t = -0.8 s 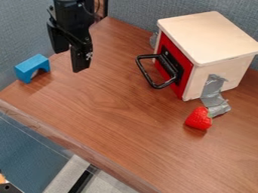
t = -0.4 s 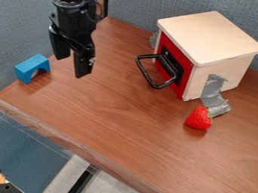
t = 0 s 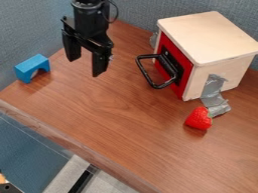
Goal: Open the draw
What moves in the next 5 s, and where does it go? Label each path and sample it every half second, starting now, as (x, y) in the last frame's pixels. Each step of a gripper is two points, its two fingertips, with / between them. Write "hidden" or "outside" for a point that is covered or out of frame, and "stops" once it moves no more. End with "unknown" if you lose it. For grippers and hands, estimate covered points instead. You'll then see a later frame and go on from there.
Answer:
red-front wooden drawer with black handle: (192, 64) (192, 64) (192, 64) (192, 64) (192, 64) (192, 64) (192, 64) (187, 65) (180, 66) (173, 67) (162, 68)
yellow banana: hidden hidden hidden hidden hidden hidden hidden hidden hidden (180, 53) (171, 54)
black robot gripper: (75, 60)/(99, 75) (91, 59)/(118, 70) (107, 59)/(137, 65) (120, 62)/(151, 65) (130, 66)/(160, 68) (129, 73)/(158, 73) (129, 78)/(152, 79) (127, 79)/(143, 79) (121, 78)/(134, 78) (115, 77)/(125, 77) (102, 77)/(113, 77)

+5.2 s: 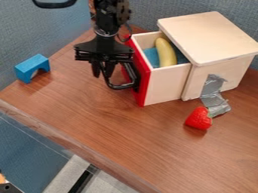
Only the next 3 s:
red-front wooden drawer with black handle: (157, 69) (151, 70) (149, 70) (146, 70) (146, 71) (146, 72) (147, 73)
yellow banana: (166, 54) (161, 55) (159, 56) (156, 56) stops
black robot gripper: (96, 77)/(108, 77) (90, 79)/(101, 79) (87, 79)/(98, 79) (85, 79)/(96, 79) (84, 80)/(95, 80) (84, 82)/(95, 82) (84, 85)/(95, 84)

